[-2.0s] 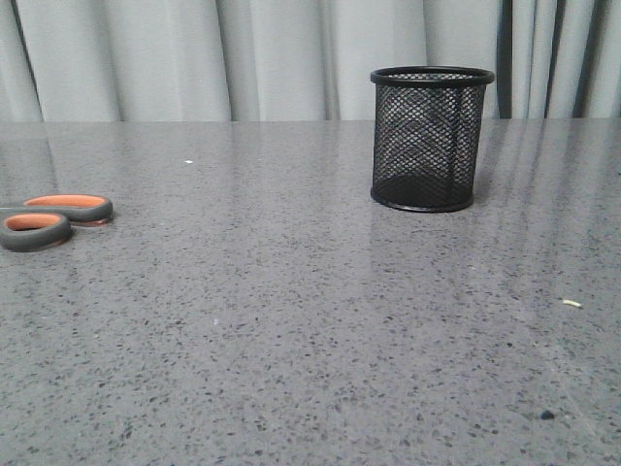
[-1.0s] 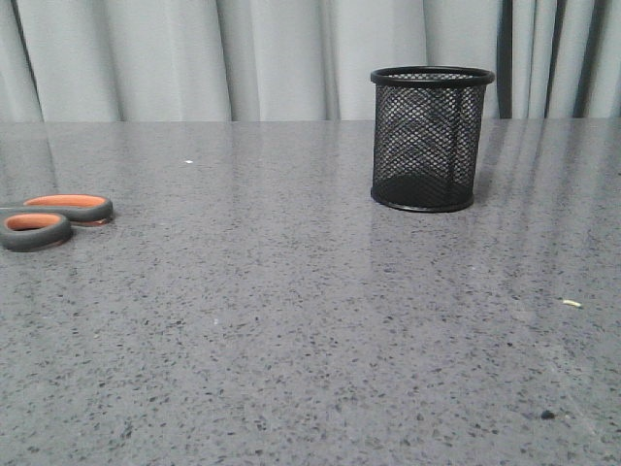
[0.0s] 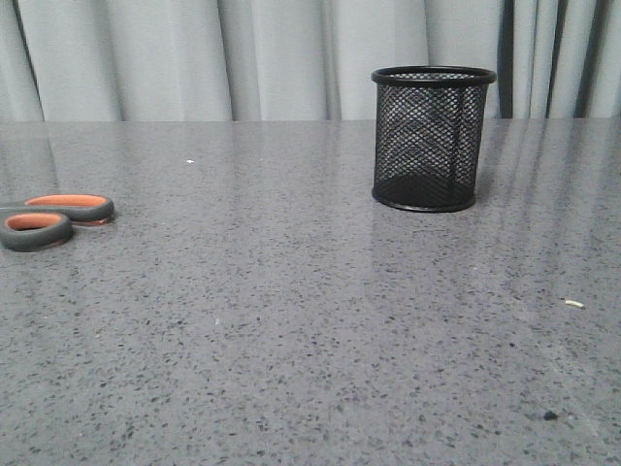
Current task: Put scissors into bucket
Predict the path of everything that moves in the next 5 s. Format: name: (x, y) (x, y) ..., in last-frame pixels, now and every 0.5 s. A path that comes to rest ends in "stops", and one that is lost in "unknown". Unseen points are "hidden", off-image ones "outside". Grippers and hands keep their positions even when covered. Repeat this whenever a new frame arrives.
grey and orange scissors: (49, 220) (49, 220) (49, 220) (49, 220) (49, 220) (49, 220) (49, 220) (49, 220) (50, 219) (51, 191) hidden

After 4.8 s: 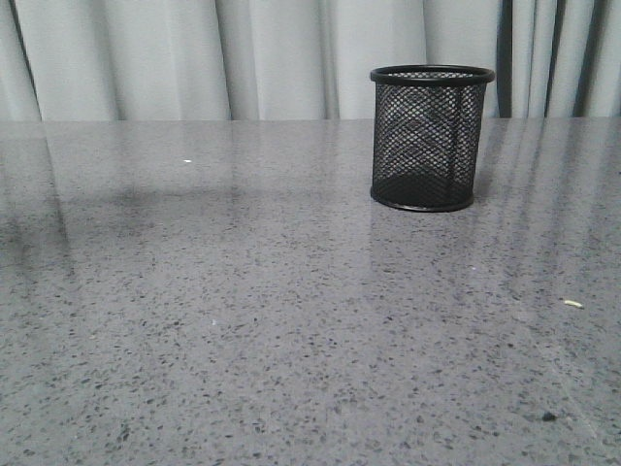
grey and orange scissors: hidden hidden hidden hidden hidden hidden hidden hidden hidden (438, 41) (481, 60)

